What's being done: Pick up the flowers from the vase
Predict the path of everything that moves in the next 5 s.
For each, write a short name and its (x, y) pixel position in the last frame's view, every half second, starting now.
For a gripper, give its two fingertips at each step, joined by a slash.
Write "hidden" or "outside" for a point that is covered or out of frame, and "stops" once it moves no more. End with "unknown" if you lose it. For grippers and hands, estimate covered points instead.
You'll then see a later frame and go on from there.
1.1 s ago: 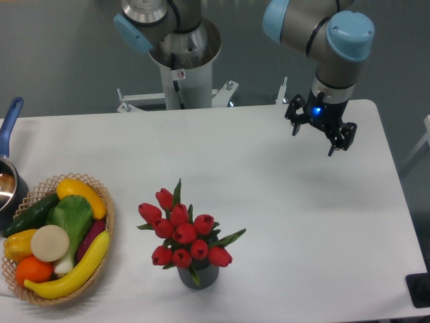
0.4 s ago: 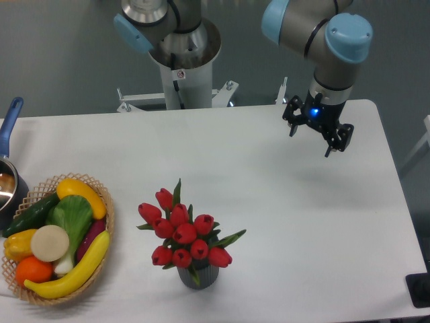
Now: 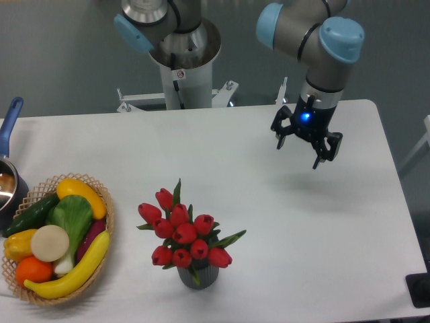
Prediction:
red tulip bouquet: (187, 236) (187, 236) (187, 236) (187, 236) (187, 236) (187, 236) (187, 237) (188, 238) (188, 229) (191, 211) (196, 189)
gripper: (315, 164)/(282, 146) (301, 182)/(264, 168) (279, 195)/(241, 177) (252, 217)/(216, 191) (226, 235)/(193, 205) (208, 247)/(178, 214) (199, 259)/(171, 226) (182, 247)/(181, 245) (180, 240)/(180, 239) (184, 222)/(184, 222) (186, 209)/(185, 209)

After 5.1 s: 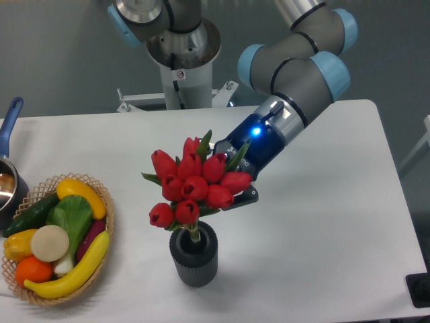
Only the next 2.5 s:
red tulip bouquet: (197, 186) (212, 172) (246, 159) (301, 156) (332, 176) (330, 192)
gripper: (185, 208)/(185, 208) (198, 198)/(197, 198) (223, 188)/(222, 187) (283, 179)/(283, 179) (323, 197)/(323, 197) (322, 204)/(321, 204)

